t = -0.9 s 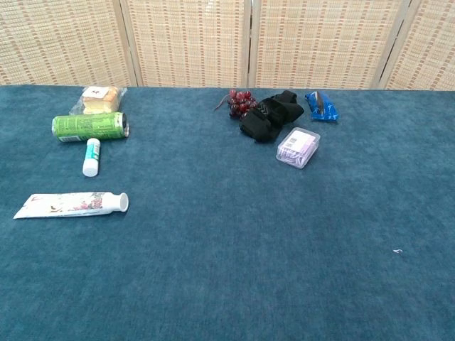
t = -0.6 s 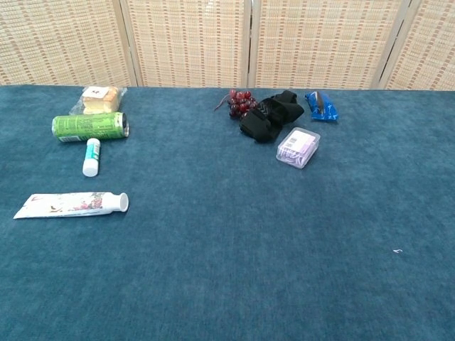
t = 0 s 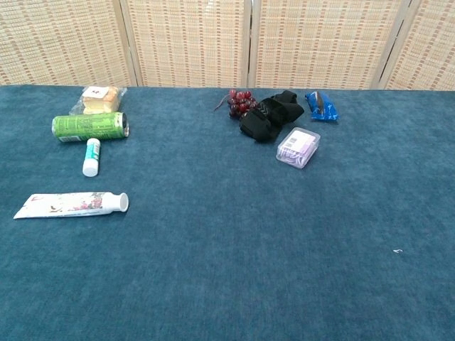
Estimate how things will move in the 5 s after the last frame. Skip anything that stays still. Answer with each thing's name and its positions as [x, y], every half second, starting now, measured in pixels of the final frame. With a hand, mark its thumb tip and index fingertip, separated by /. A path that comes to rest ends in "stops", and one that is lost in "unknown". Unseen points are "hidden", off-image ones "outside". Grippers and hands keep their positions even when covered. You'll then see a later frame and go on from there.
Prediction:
white floral toothpaste tube: [73, 205] [73, 205] [73, 205] [71, 207] [68, 210] [67, 210] [66, 211] [64, 214] [57, 201] [65, 162] [95, 124]
left robot hand: outside [22, 178]/[60, 147] [56, 202]/[91, 170] [66, 218]/[97, 187] [68, 227]/[97, 199] [65, 222]/[91, 199] [68, 220]/[86, 200] [71, 221]/[82, 202] [70, 207]/[77, 188] [77, 167]/[86, 147] [108, 130]/[117, 107]

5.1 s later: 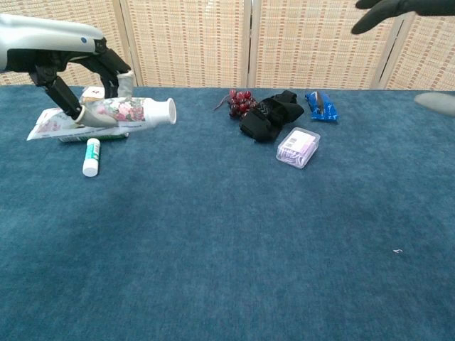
white floral toothpaste tube: [102, 117] [141, 109] [156, 113] [155, 115] [143, 113] [139, 111] [138, 111] [131, 122] [127, 159] [133, 185] [138, 190]
left robot hand: [116, 123]/[124, 99] [154, 112]/[161, 86] [171, 117]/[178, 91] [172, 118]/[177, 93] [169, 115]/[173, 92] [166, 114]/[170, 91] [166, 114]/[171, 91] [157, 125]/[162, 103] [141, 159]/[151, 141] [119, 168]/[139, 146] [94, 153]/[126, 124]
right robot hand: [416, 99]/[353, 31] [324, 118]/[267, 58] [277, 134]/[225, 77] [268, 149]/[216, 95] [272, 153]/[222, 102] [278, 154]/[232, 107] [277, 152]/[234, 110] [313, 129]/[268, 77] [417, 87]/[378, 28] [454, 84]/[430, 24] outside

